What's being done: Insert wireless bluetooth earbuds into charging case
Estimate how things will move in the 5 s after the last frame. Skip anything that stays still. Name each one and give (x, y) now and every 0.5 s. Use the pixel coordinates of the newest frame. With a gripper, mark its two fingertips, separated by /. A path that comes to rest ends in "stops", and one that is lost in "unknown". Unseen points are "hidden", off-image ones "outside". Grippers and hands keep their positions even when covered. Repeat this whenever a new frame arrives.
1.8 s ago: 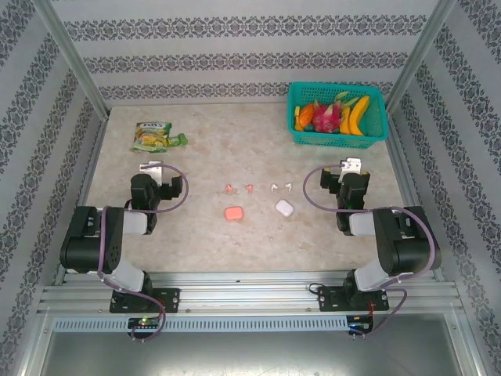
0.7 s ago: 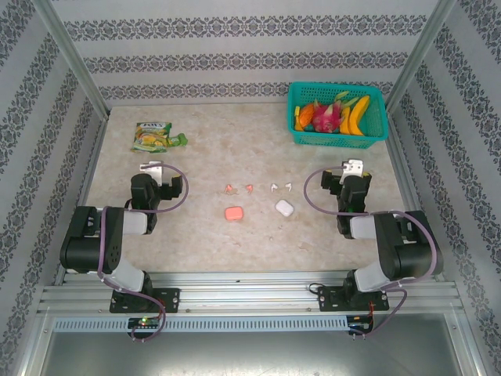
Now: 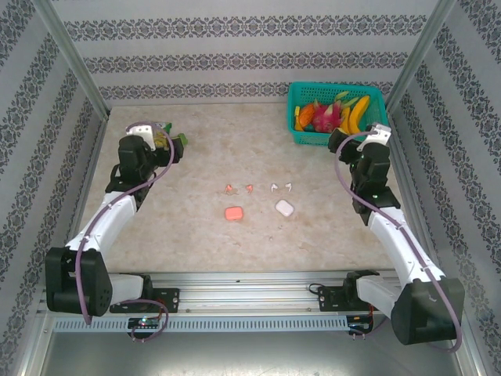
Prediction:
white charging case: (284, 208) (284, 208) (284, 208) hidden hidden hidden hidden hidden hidden (289, 203) (288, 197)
robot's left gripper: (150, 141)/(178, 139) (188, 166)/(213, 160) (204, 181)/(229, 174) (204, 180)/(230, 173) (206, 177)/(232, 170) (214, 180)/(238, 172) (221, 185)/(243, 173) (224, 188)/(245, 176) (228, 189)/(248, 176) (233, 192)/(253, 182) (255, 193)/(270, 191)
robot's right gripper: (340, 131)/(368, 141) (291, 174)/(313, 186) (279, 197)/(304, 208) (277, 201)/(298, 211) (281, 206)/(299, 213) (284, 209)/(305, 217) (286, 209)/(304, 216) (286, 208)/(304, 217) (288, 208)/(303, 216) (285, 197)/(298, 207) (288, 185)/(299, 197)

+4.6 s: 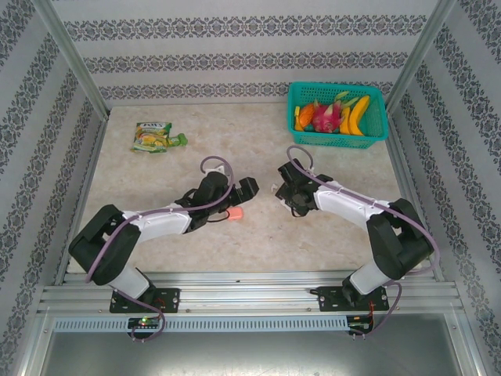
white charging case: (289, 203) (288, 196) (287, 188) (287, 184) (287, 182) (287, 182) (280, 178) (274, 177) (273, 177) (270, 173) (266, 169)
robot's left gripper: (237, 193)/(257, 185) (258, 194)/(273, 192) (277, 189)/(288, 189) (284, 183)/(293, 183) (287, 182)/(291, 182) (287, 182)/(290, 182) (274, 175)/(277, 176) (272, 179)/(274, 180) (272, 180)/(274, 180) (270, 174)/(272, 175) (265, 169)/(266, 169)
robot's right gripper: (285, 196)/(298, 206) (288, 183)/(299, 196) (286, 174)/(295, 188) (285, 174)/(294, 188) (285, 172)/(294, 186) (287, 163)/(299, 185) (300, 172)/(317, 182) (282, 183)/(299, 186) (278, 177)/(293, 179) (288, 178)/(303, 182) (282, 172)/(293, 175)

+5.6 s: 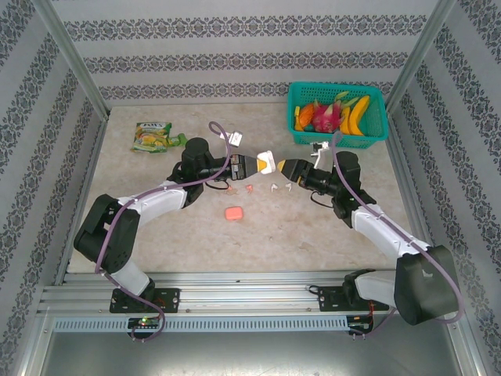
white charging case: (266, 162) (266, 162) (266, 161) (266, 161) (266, 159) (272, 149) (277, 149) (272, 160) (267, 172) (263, 181) (262, 182)
robot's left gripper: (265, 164)/(266, 164) (265, 163)/(266, 163) (265, 163)/(266, 163) (265, 163)/(266, 163) (264, 162)/(266, 162) (244, 141)/(258, 144) (233, 125)/(253, 140) (241, 157)/(251, 171) (247, 177)/(253, 186) (253, 179)/(258, 186) (256, 182)/(260, 188)
robot's right gripper: (279, 165)/(285, 169) (274, 163)/(279, 166) (273, 164)/(277, 166) (272, 163)/(273, 164) (273, 164)/(273, 164) (279, 155)/(279, 155) (288, 151)/(288, 151) (280, 165)/(280, 165) (272, 176)/(272, 176) stops

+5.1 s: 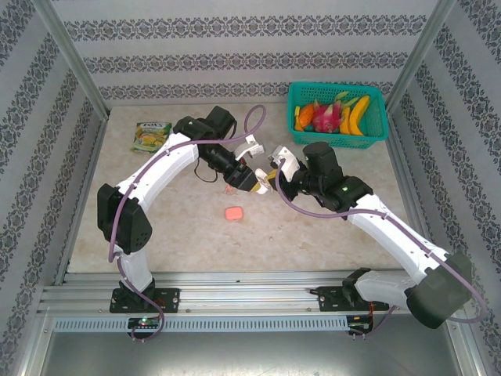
white charging case: (262, 182) (261, 184) (260, 186) (246, 177) (229, 165) (224, 155) (227, 152) (229, 154) stops
robot's left gripper: (256, 184)/(259, 189) (257, 186)/(259, 189) (257, 189)/(258, 192) (245, 187)/(247, 190) (225, 169)/(229, 172) (223, 161)/(228, 163) (227, 158)/(232, 161) (230, 159)/(234, 162) stops
robot's right gripper: (269, 178)/(269, 178) (269, 178)/(269, 178) (269, 177)/(278, 167) (292, 160)/(312, 154) (282, 178)/(297, 182) (268, 178)/(283, 183) (267, 183)/(280, 188) stops

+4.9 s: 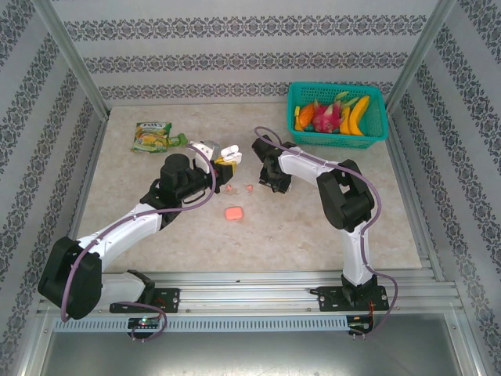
white charging case: (232, 155) (232, 155) (232, 156) (231, 158) (235, 159) (245, 157) (256, 155) (265, 152) (270, 150) stops
robot's left gripper: (231, 161)/(235, 163) (231, 161)/(235, 163) (232, 161)/(236, 164) (232, 164)/(236, 167) (231, 166)/(235, 168) (240, 171)/(243, 174) (254, 164)/(258, 167) (265, 158)/(270, 161) (270, 155)/(275, 159) stops
robot's right gripper: (270, 184)/(280, 189) (271, 185)/(280, 189) (272, 187)/(280, 189) (272, 184)/(278, 186) (270, 170)/(276, 171) (277, 143)/(284, 144) (277, 143)/(283, 143) (275, 144)/(280, 143) (269, 145)/(274, 144) stops

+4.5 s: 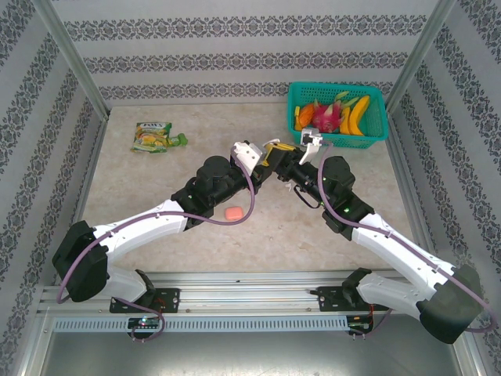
white charging case: (271, 150) (271, 151) (271, 152) (271, 152) (268, 155) (265, 154) (264, 151) (264, 148) (264, 146) stops
robot's left gripper: (270, 155)/(275, 160) (270, 156)/(275, 160) (270, 156)/(274, 160) (270, 157)/(274, 161) (267, 159)/(272, 163) (262, 159)/(267, 163) (263, 157)/(267, 162) (261, 154)/(265, 158) (262, 151)/(267, 155) stops

